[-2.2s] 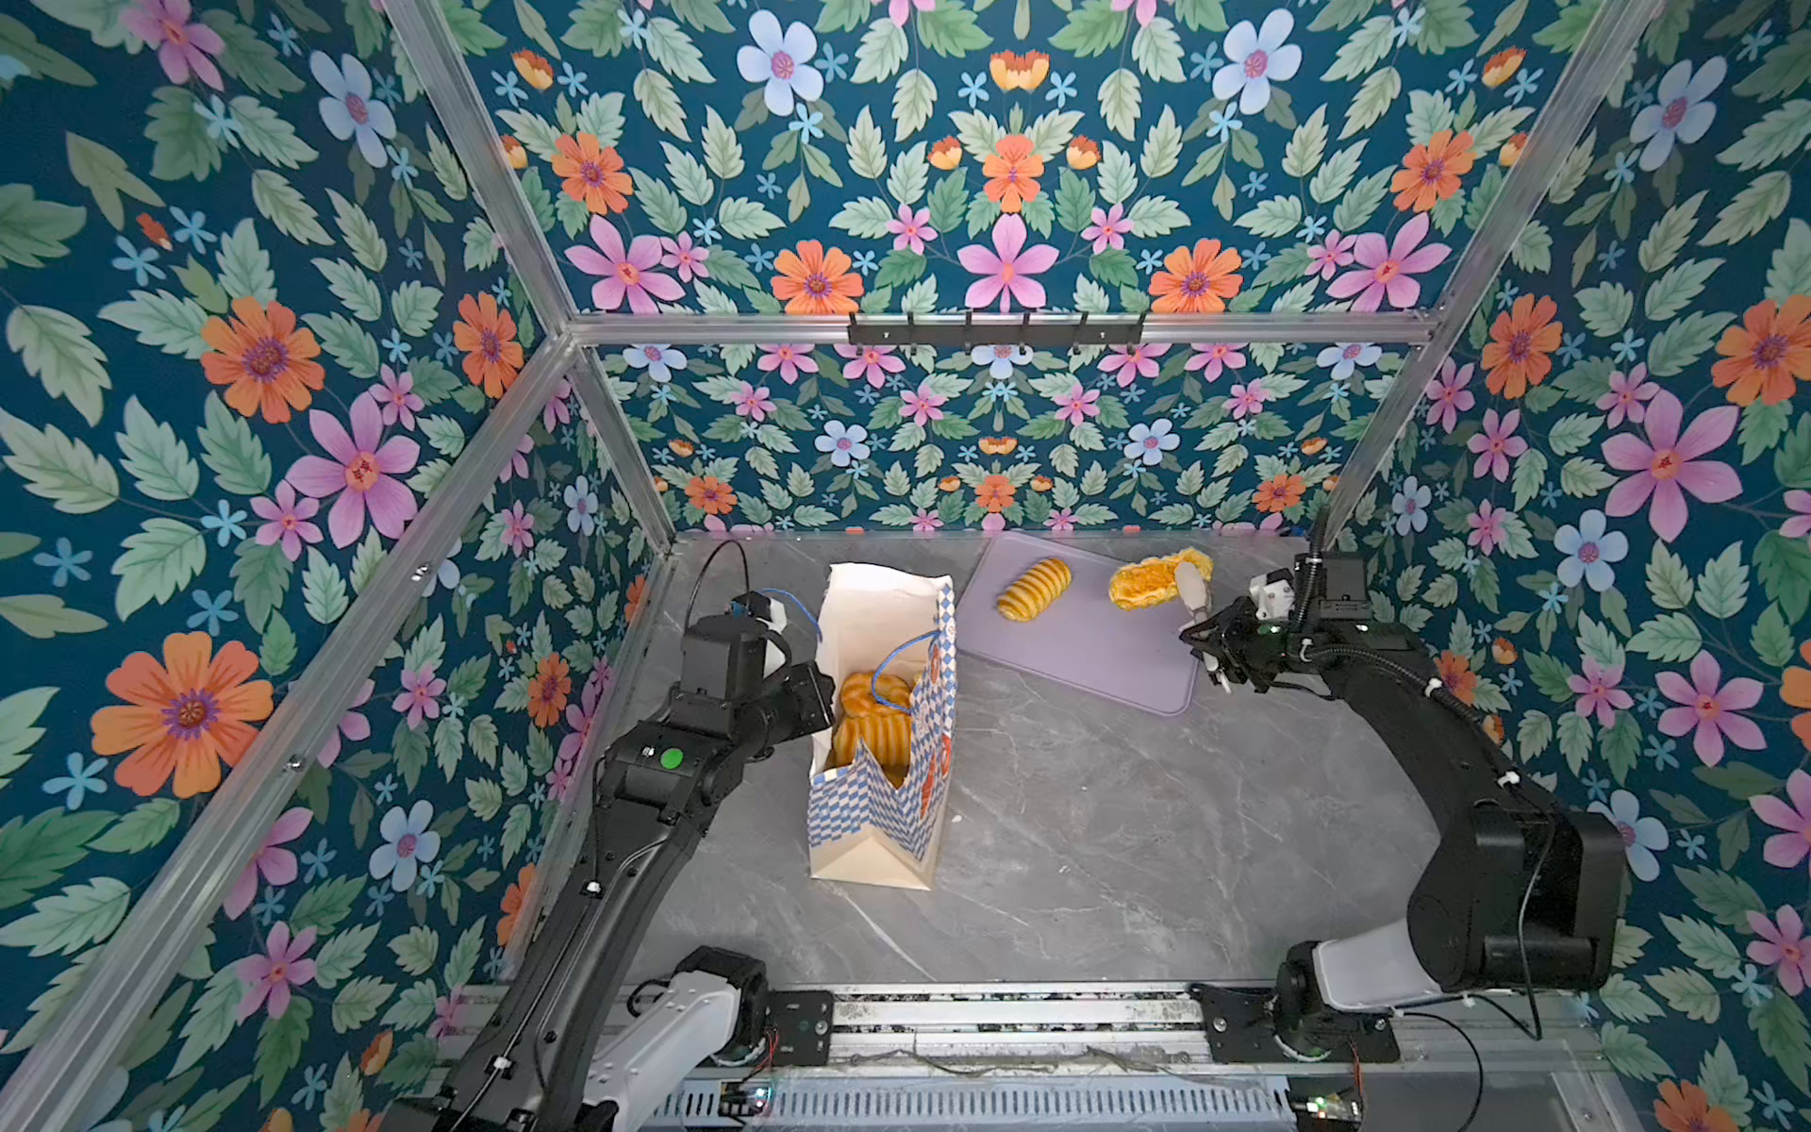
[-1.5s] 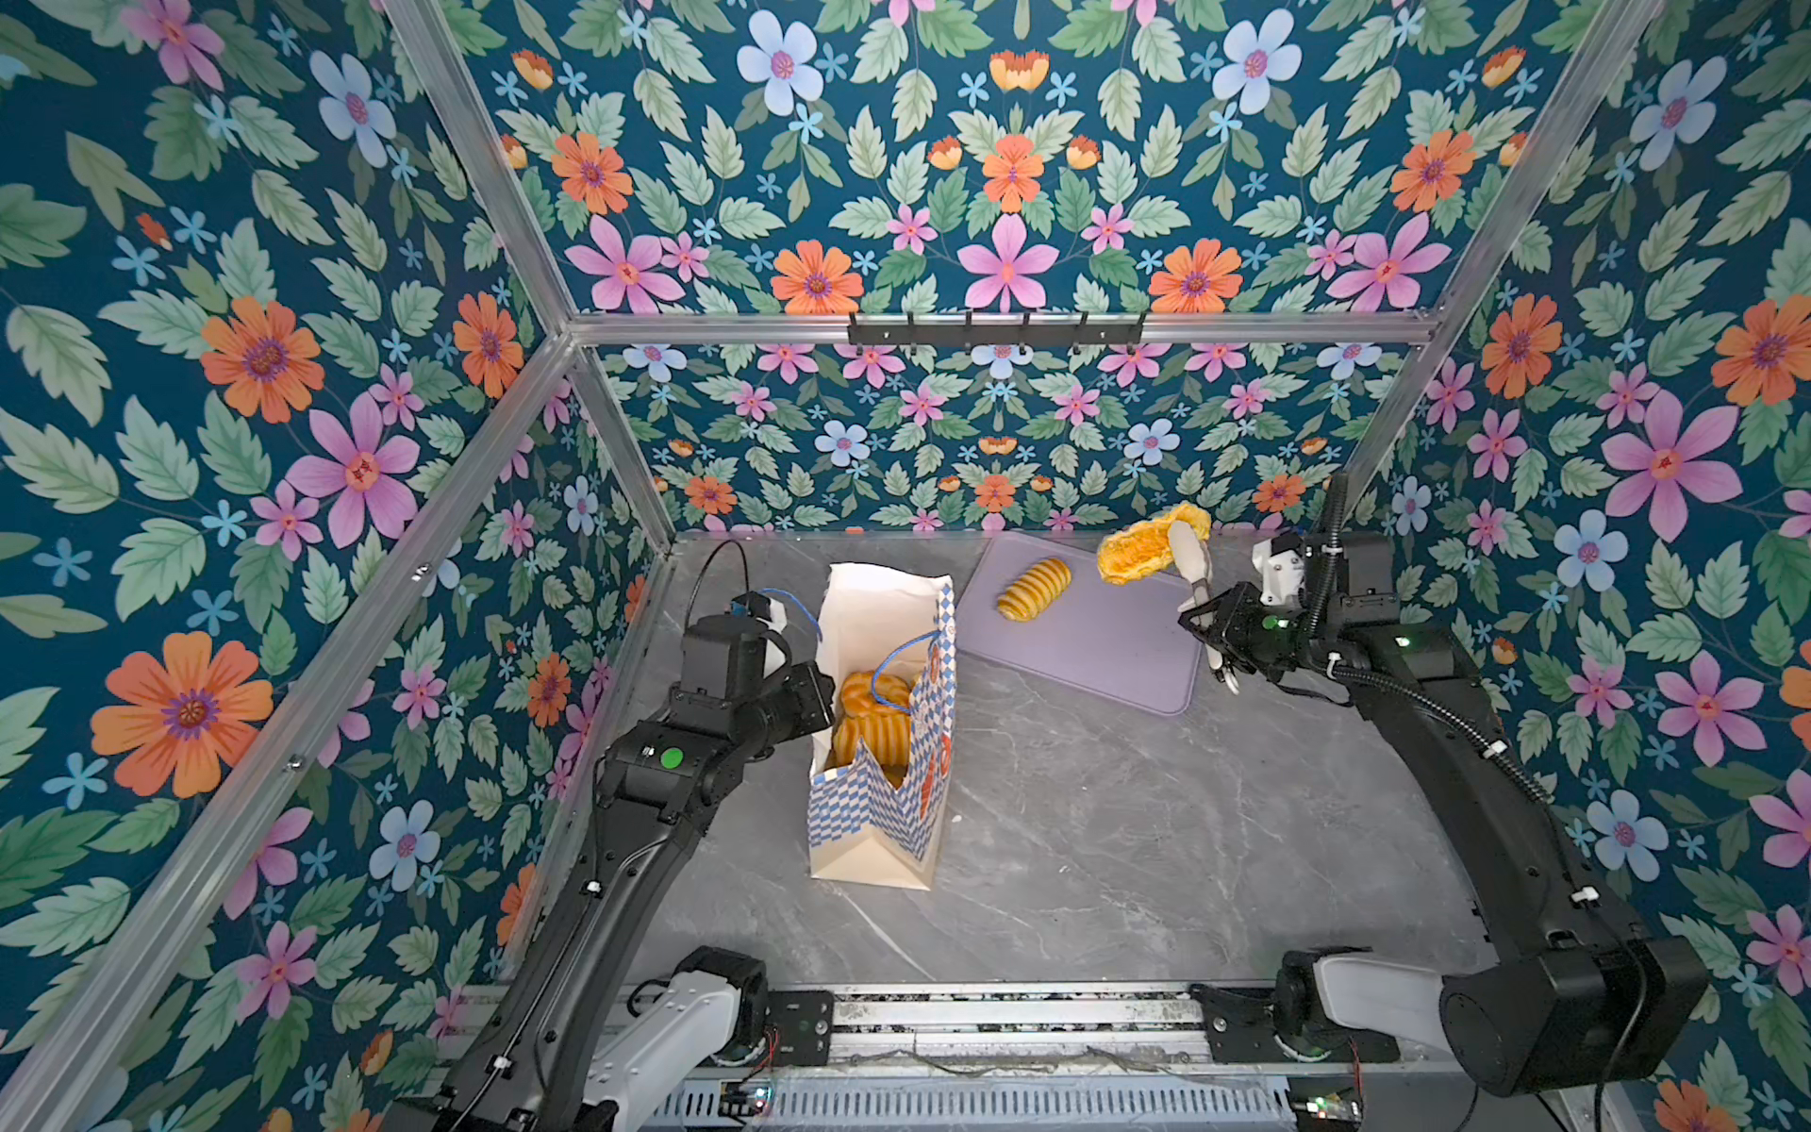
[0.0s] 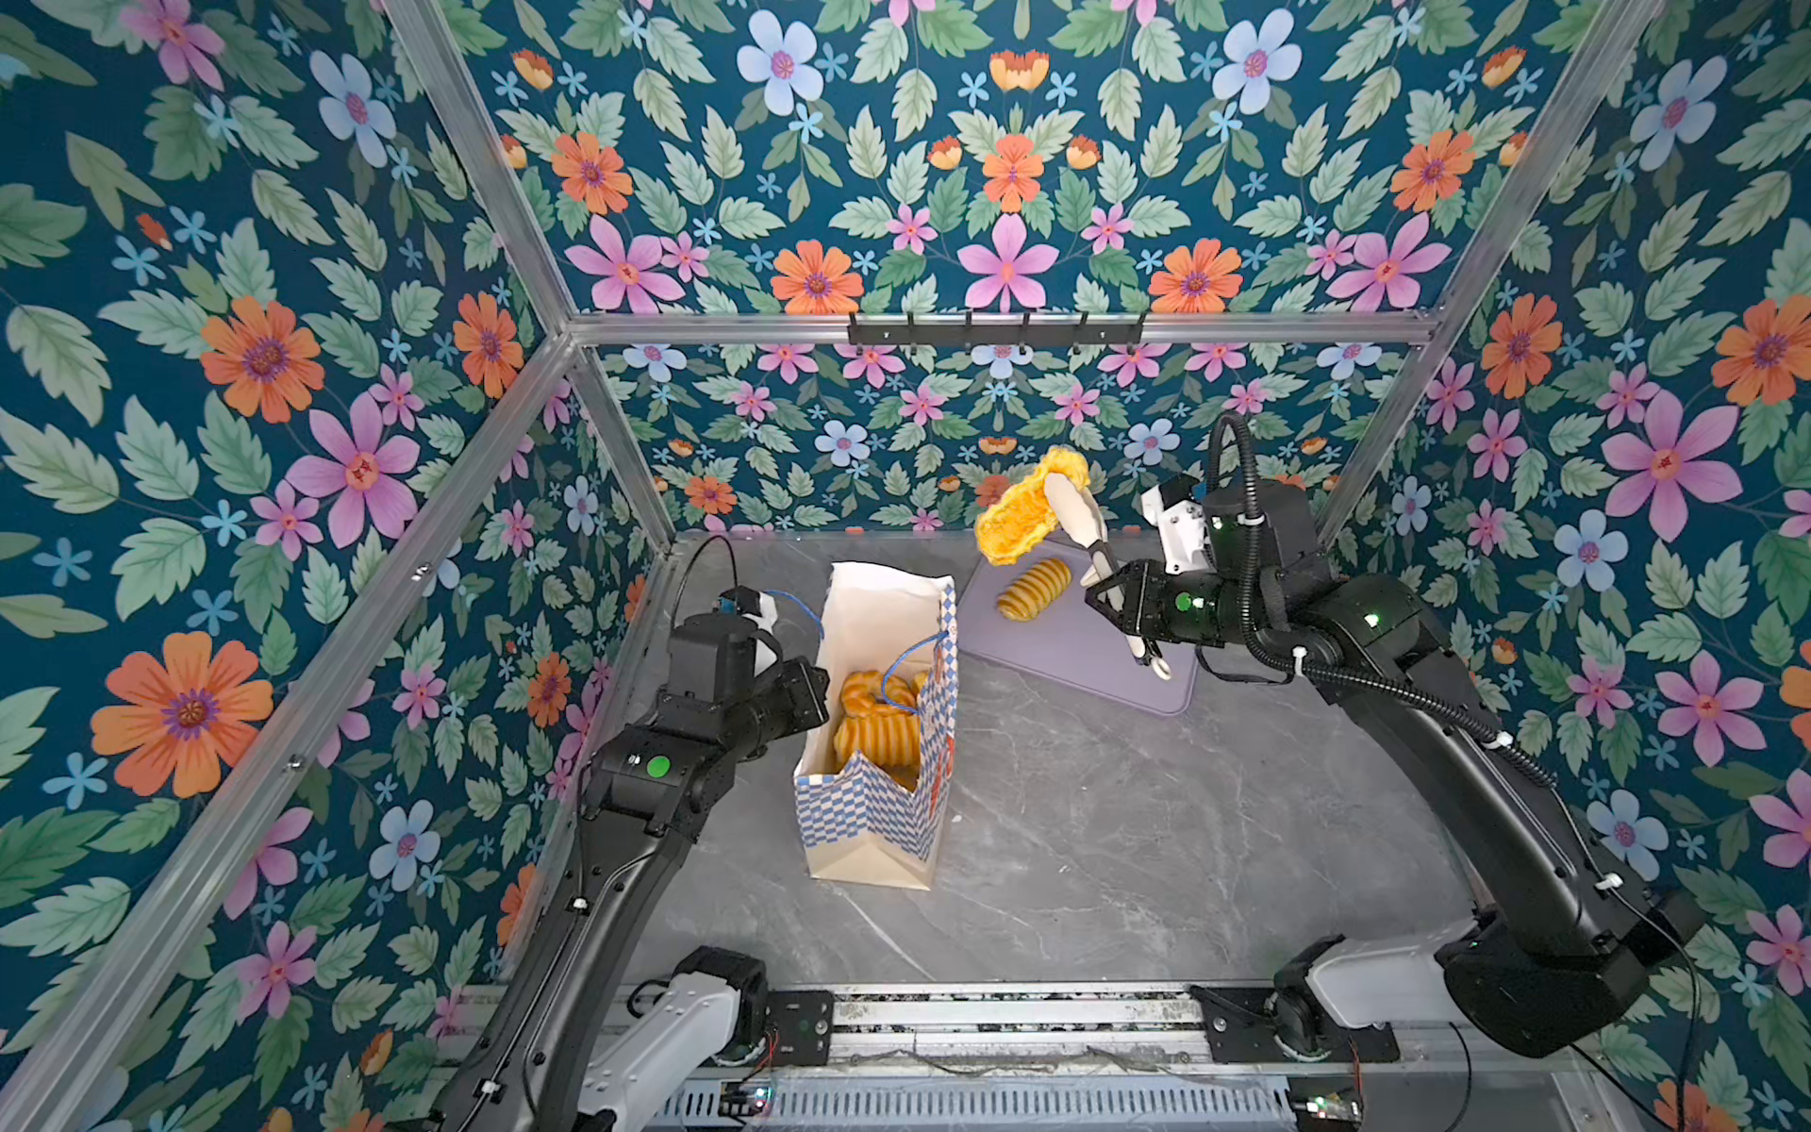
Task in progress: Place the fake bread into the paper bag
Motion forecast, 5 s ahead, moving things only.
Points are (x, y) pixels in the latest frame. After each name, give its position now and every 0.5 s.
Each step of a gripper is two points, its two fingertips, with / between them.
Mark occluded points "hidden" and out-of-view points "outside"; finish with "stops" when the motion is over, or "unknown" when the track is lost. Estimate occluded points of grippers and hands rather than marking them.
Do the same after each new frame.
yellow flaky bread: (1030, 507) (990, 507) (900, 532) (880, 569) (880, 594) (880, 614) (883, 657) stops
white-tipped tongs: (1106, 574) (1075, 572) (993, 574) (973, 591) (976, 610) (976, 623) (976, 620) (993, 594) (1031, 566) (1058, 566) (1054, 591)
right gripper: (1087, 597)/(1123, 580) (1055, 597)/(1092, 577) (985, 606)/(1016, 583) (968, 620)/(999, 594) (973, 638)/(1002, 612) (973, 651)/(1002, 623) (971, 651)/(1002, 617) (982, 625)/(1022, 594) (1020, 597)/(1064, 575) (1042, 595)/(1091, 578) (1038, 611)/(1083, 596)

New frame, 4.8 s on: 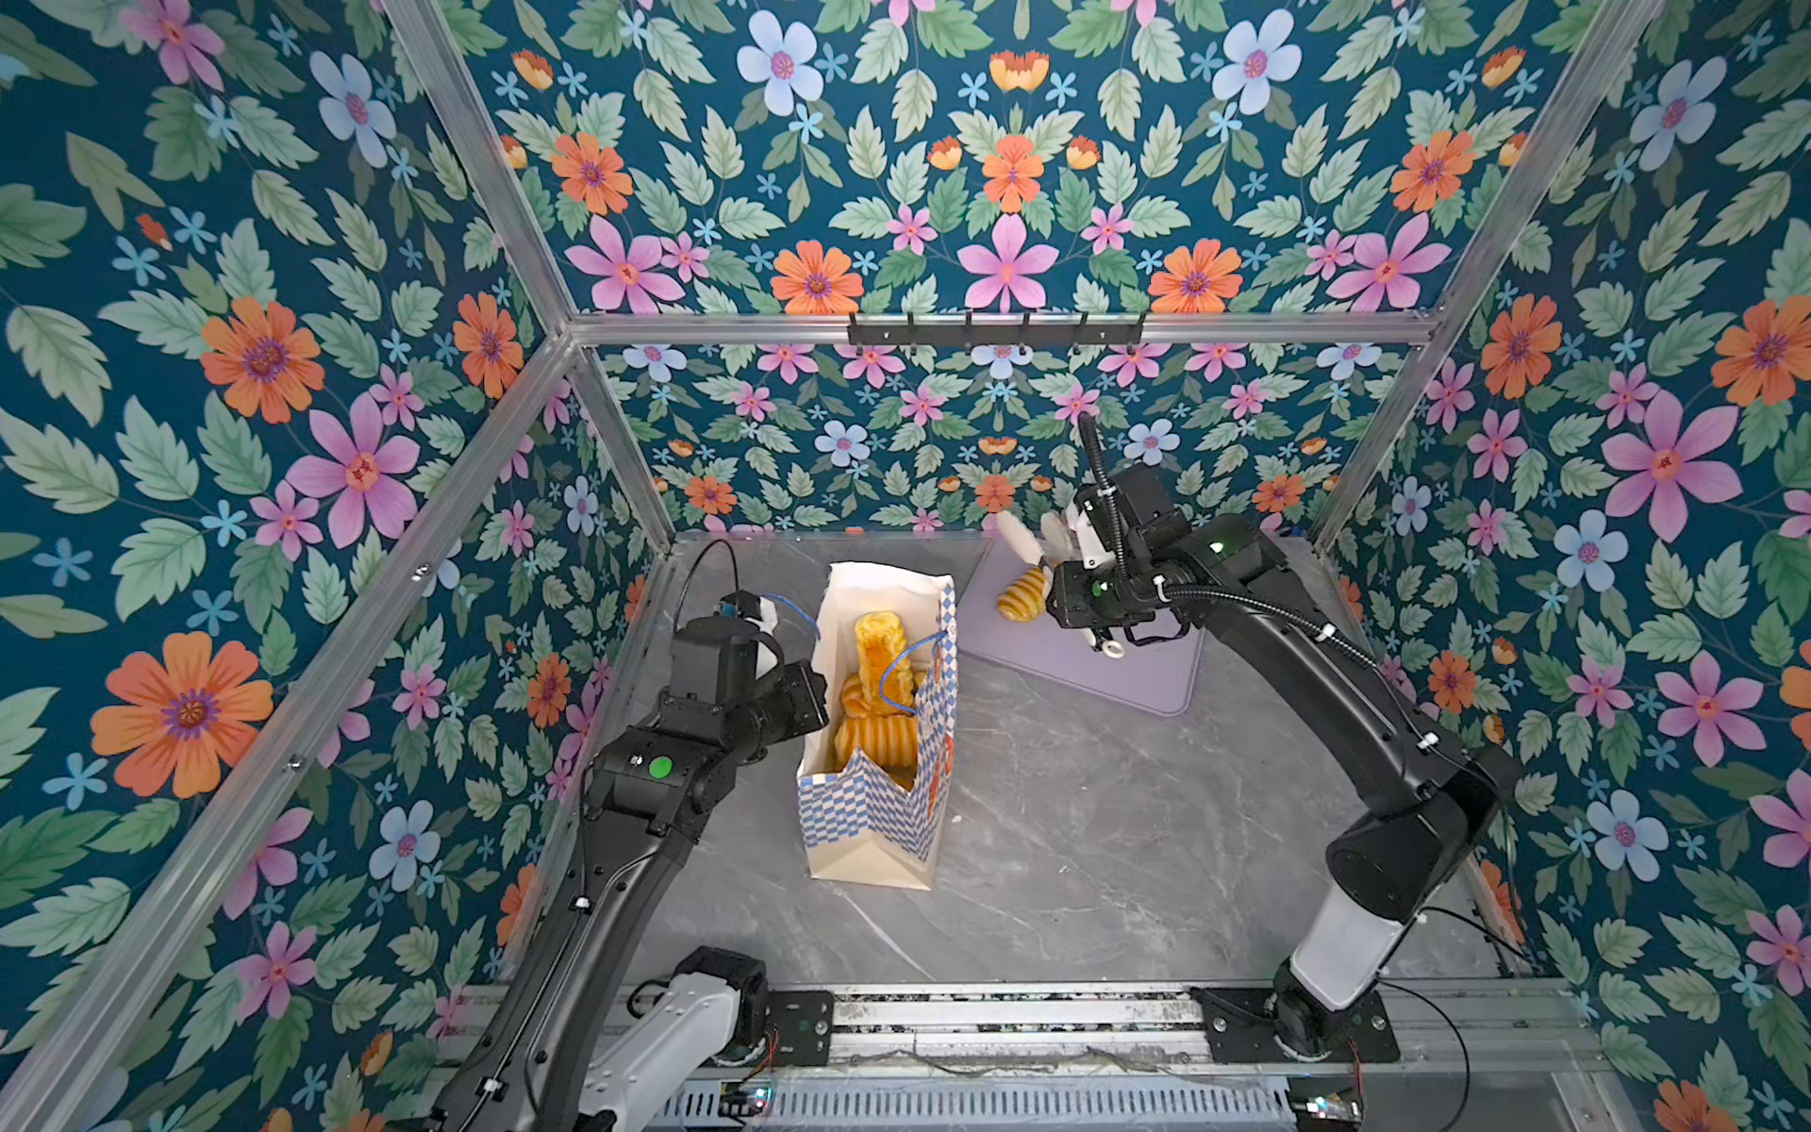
white-tipped tongs: (1064, 577) (1040, 596) (1010, 591) (1016, 599) (1032, 610) (1063, 618) (1035, 605) (1019, 602) (1053, 616) (1076, 614) (1089, 618)
right gripper: (1050, 603)/(1095, 586) (1023, 613)/(1068, 599) (993, 608)/(1038, 597) (995, 618)/(1042, 607) (1011, 630)/(1059, 619) (1044, 638)/(1090, 625) (1015, 623)/(1063, 611) (997, 621)/(1045, 610) (1030, 633)/(1078, 622) (1056, 631)/(1102, 619) (1072, 632)/(1113, 619)

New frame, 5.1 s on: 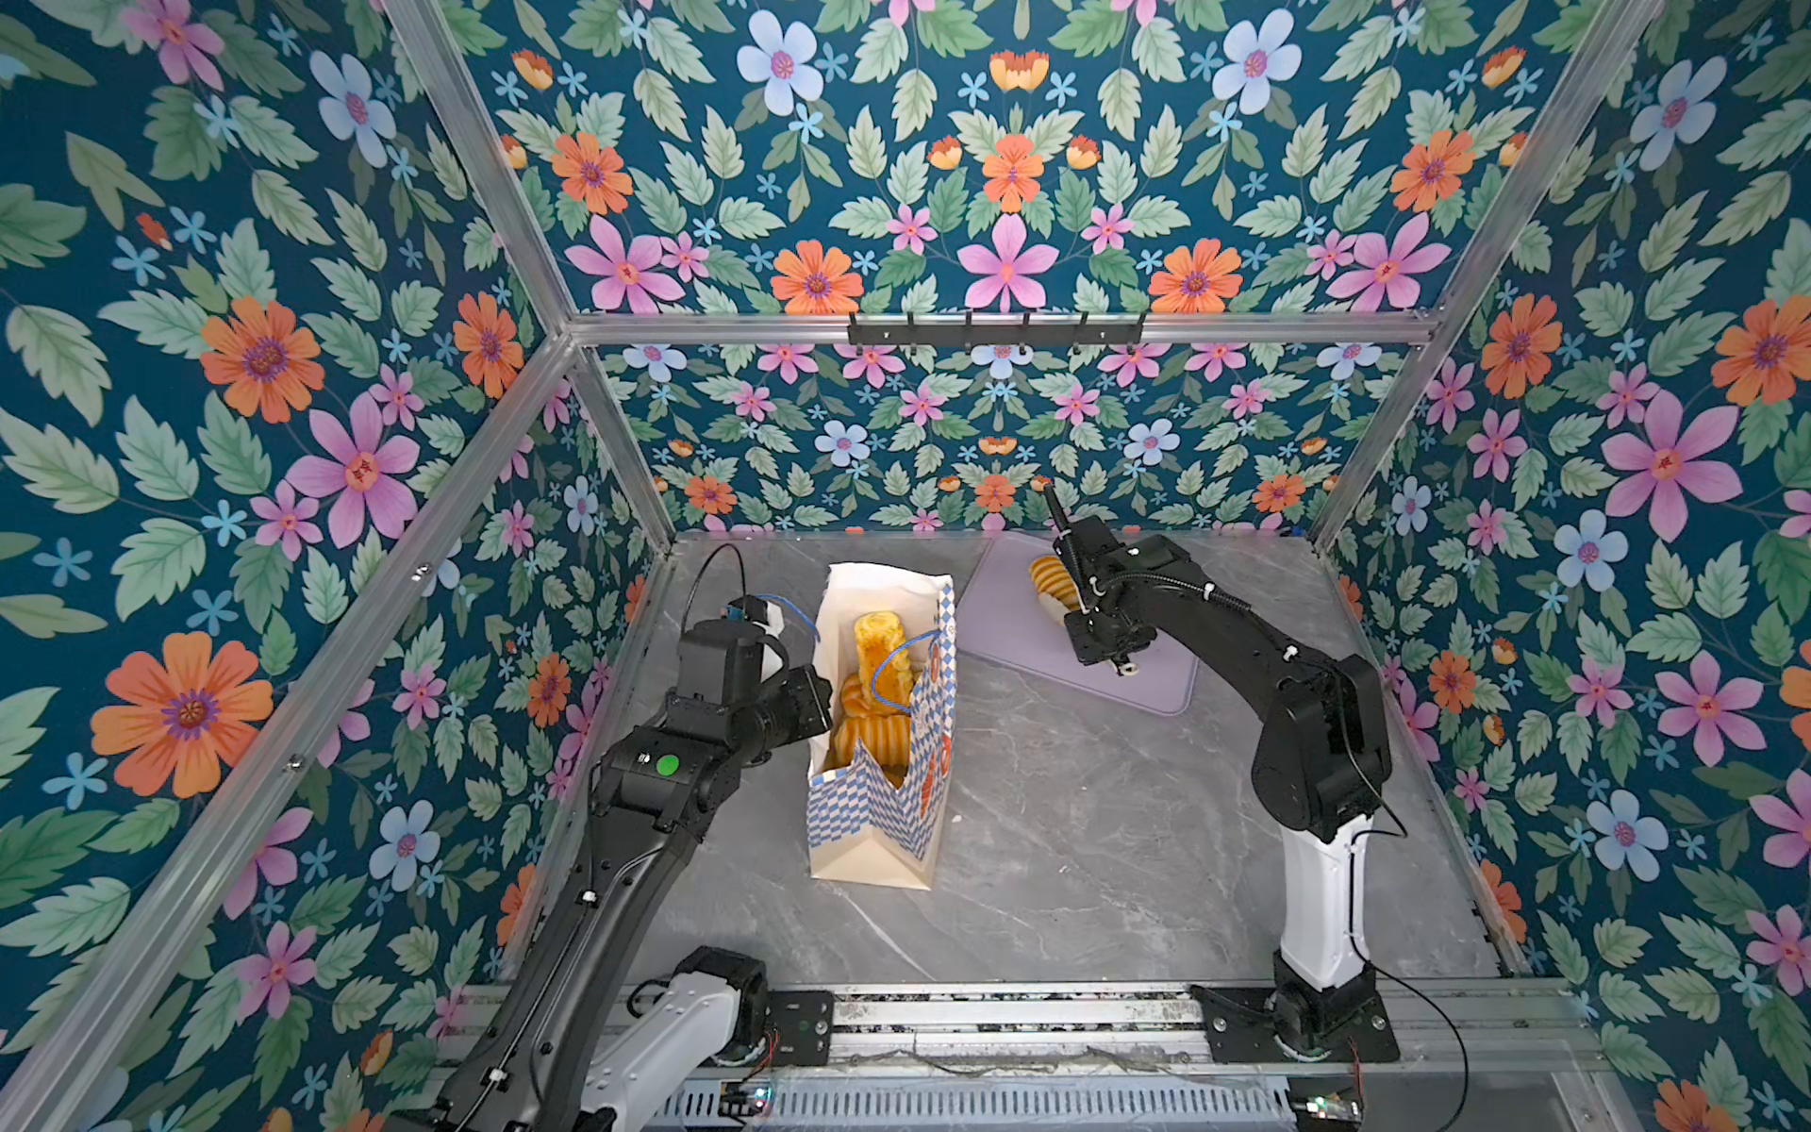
striped bread roll: (1055, 580) (1057, 582) (1058, 583) (1063, 577) (1068, 547) (1044, 511) (953, 494) (866, 529) (868, 595) (883, 665) (880, 744)
white-tipped tongs: (1092, 620) (1091, 620) (1089, 620) (1095, 618) (1105, 606) (1096, 593) (1031, 594) (958, 629) (952, 660) (956, 691) (979, 665)
right gripper: (1075, 634)/(1115, 620) (1075, 634)/(1112, 620) (1075, 634)/(1109, 620) (1081, 632)/(1116, 618) (1094, 621)/(1128, 607) (1090, 615)/(1124, 601) (1031, 624)/(1065, 605) (958, 660)/(989, 635) (952, 689)/(980, 662) (956, 716)/(982, 688) (973, 699)/(1010, 668)

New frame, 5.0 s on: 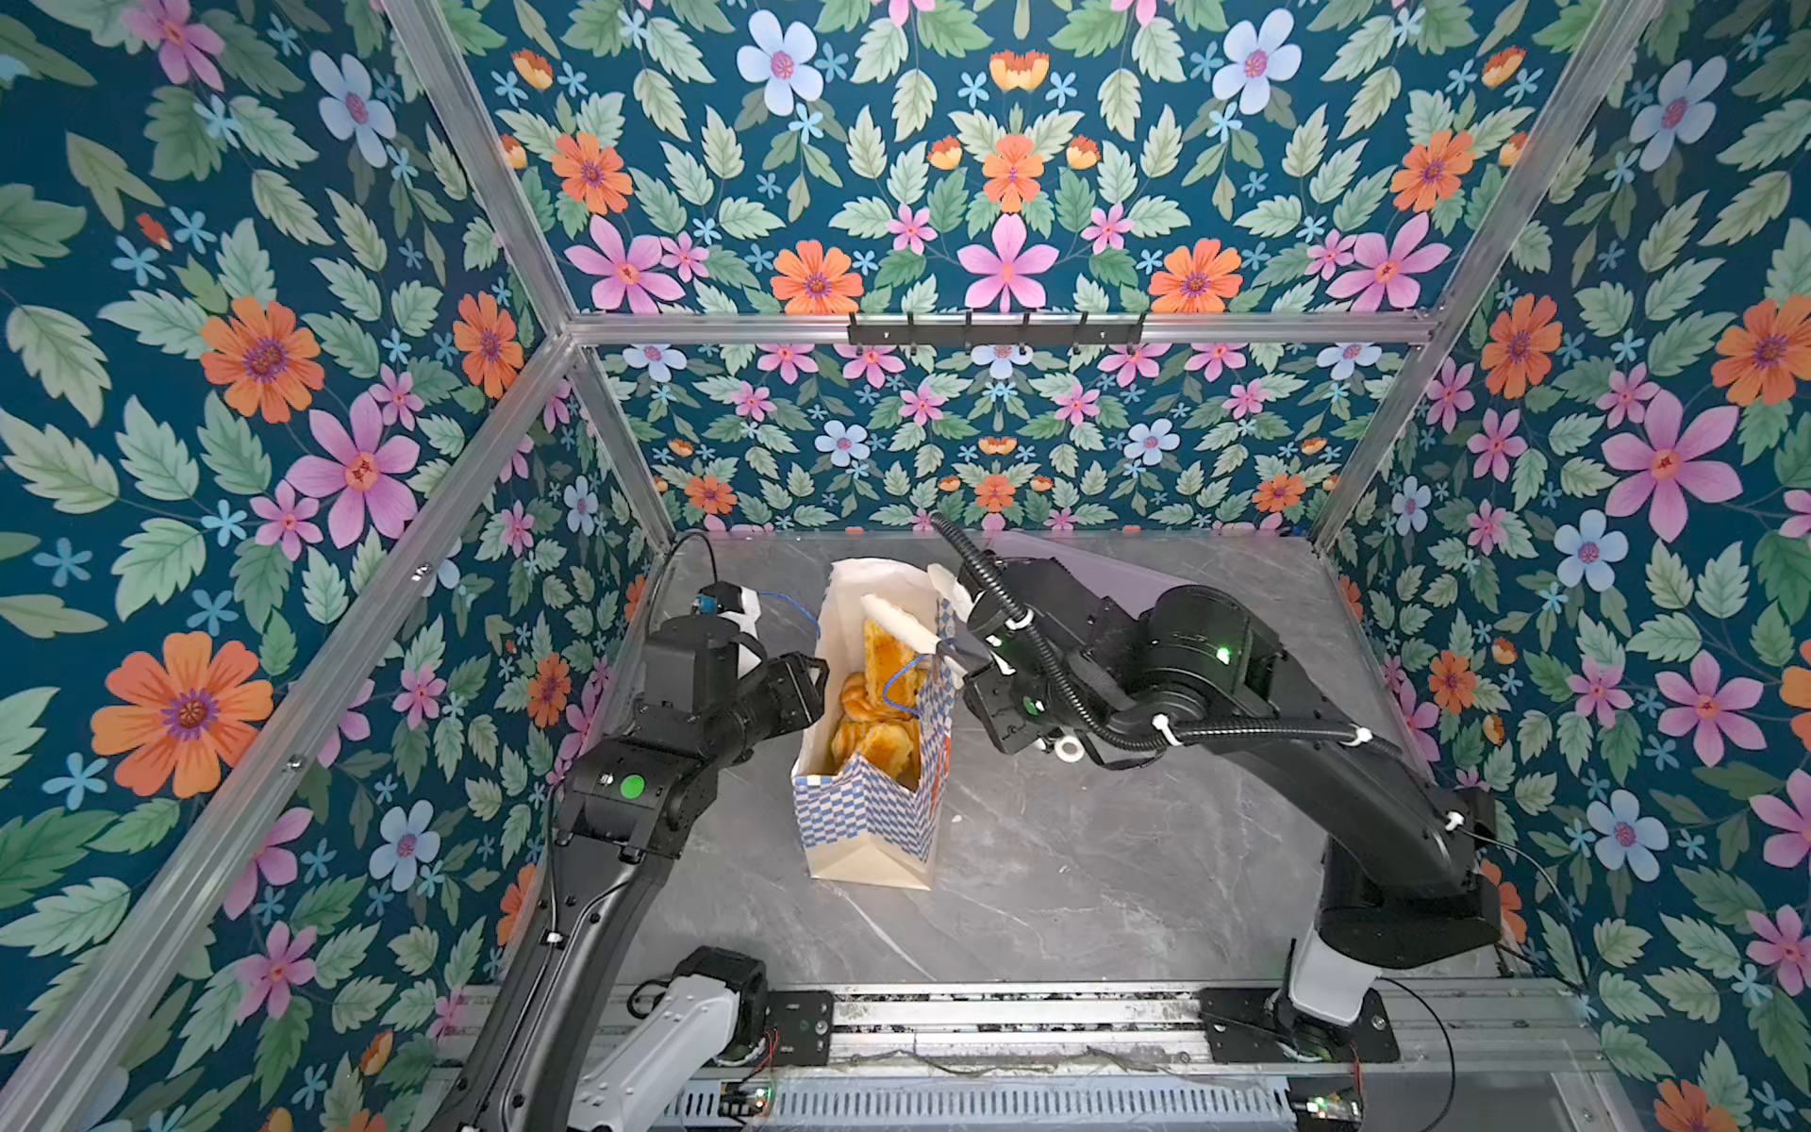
white-tipped tongs: (979, 665) (1163, 608) (1277, 699) (1254, 758) stops
left gripper: (823, 668)/(826, 682) (773, 608)/(789, 665) (697, 544)/(730, 600) (656, 577)/(699, 617) (662, 593)/(703, 631) (675, 598)/(711, 641) (676, 643)/(718, 664) (685, 707)/(741, 696) (707, 703)/(770, 695) (707, 691)/(776, 685) (707, 688)/(778, 682)
right gripper: (973, 699)/(1010, 668) (1137, 645)/(1191, 625) (1252, 720)/(1299, 717) (1228, 770)/(1271, 778) (1223, 750)/(1268, 769) (1246, 711)/(1291, 734) (1269, 712)/(1316, 719) (1241, 723)/(1301, 721) (1215, 703)/(1283, 700) stops

